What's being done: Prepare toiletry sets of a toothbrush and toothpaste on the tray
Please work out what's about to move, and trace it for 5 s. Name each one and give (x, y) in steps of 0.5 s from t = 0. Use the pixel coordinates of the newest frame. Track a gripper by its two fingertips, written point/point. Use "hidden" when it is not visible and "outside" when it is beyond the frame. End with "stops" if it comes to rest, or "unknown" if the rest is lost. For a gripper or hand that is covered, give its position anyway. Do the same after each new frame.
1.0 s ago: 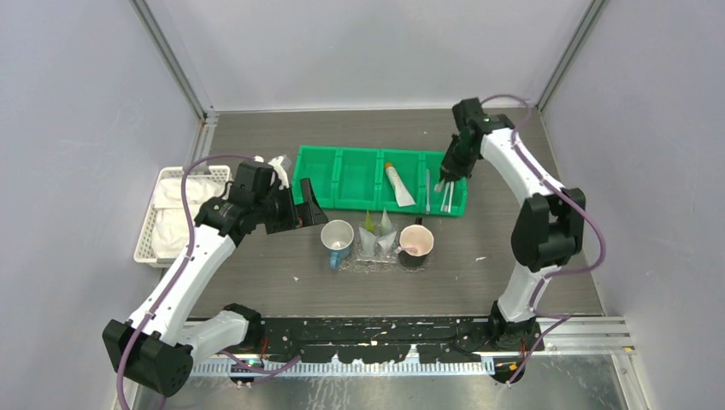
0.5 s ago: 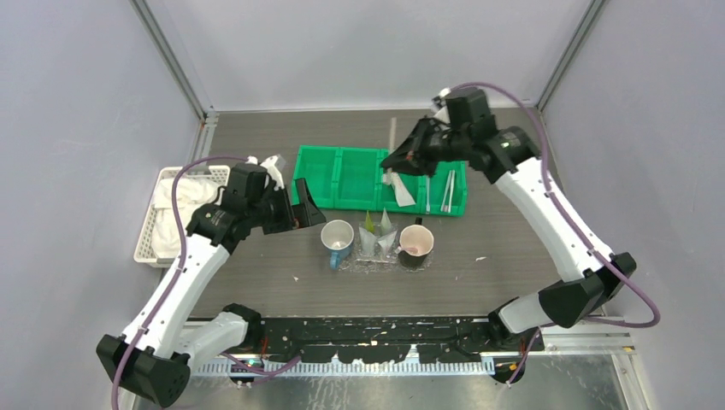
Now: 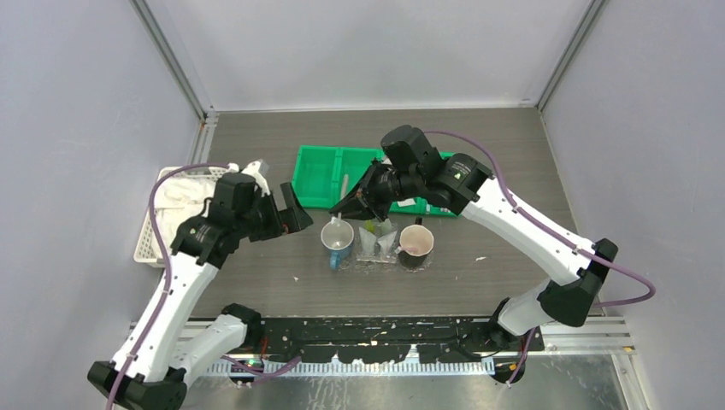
white toothbrush: (341, 199) (329, 251) (322, 247) (321, 241) (321, 242) (322, 244) (323, 250) (321, 248) (331, 244) stops
robot's left gripper: (279, 228)/(310, 219) (260, 233)/(292, 222) (257, 234)/(290, 222) (257, 236)/(290, 225) (257, 237)/(289, 226) (257, 237)/(289, 226) (257, 237)/(290, 226) (257, 237)/(290, 226) (256, 238)/(290, 227) (257, 238)/(290, 228) (276, 221)/(303, 213)
robot's right gripper: (333, 212)/(334, 213) (317, 254)/(318, 256) (300, 248)/(301, 249) (308, 244)/(309, 245) (310, 248)/(311, 249) (308, 247)/(309, 248) (310, 253)/(311, 256) (306, 248)/(308, 255) (323, 240)/(326, 247) (307, 196)/(311, 205) (449, 191)/(461, 198)

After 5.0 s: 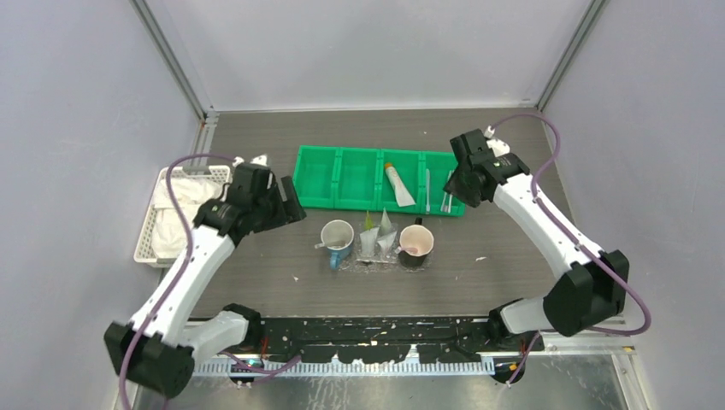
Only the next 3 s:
robot's left gripper: (276, 221)/(303, 213) (275, 196)/(301, 183) (277, 198)/(299, 186) (288, 205)/(309, 195) (300, 204)/(322, 196) (273, 175)/(304, 165) (263, 227)/(293, 218)
robot's right gripper: (450, 192)/(462, 199) (466, 198)/(480, 203) (466, 197)/(477, 201) (461, 187)/(471, 191) (464, 187)/(475, 191) (478, 172)/(495, 181) (463, 206)/(487, 217)

